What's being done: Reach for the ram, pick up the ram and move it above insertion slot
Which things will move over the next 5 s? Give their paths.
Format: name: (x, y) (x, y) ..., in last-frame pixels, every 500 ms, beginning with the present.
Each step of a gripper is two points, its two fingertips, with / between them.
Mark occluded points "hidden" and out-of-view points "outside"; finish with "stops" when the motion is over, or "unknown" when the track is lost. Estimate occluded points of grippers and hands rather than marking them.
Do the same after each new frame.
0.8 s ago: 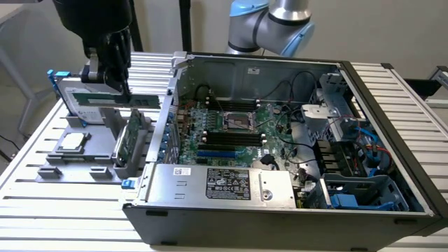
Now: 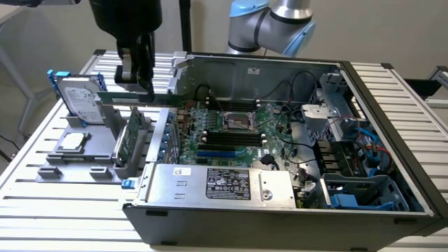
green RAM stick: (139, 99) (154, 99) (168, 98) (183, 97) (196, 96) (206, 92) (214, 89) (221, 84) (226, 80) (232, 80) (237, 80)
gripper: (152, 99)/(151, 100) (166, 98)/(166, 100) (181, 98)/(180, 100) (195, 98)/(195, 100) (208, 97)/(208, 99) (219, 95)/(219, 96) (226, 91)/(226, 92) (232, 86)/(232, 88) (236, 81)/(236, 83) (241, 80)/(241, 81) (247, 81)/(247, 82)

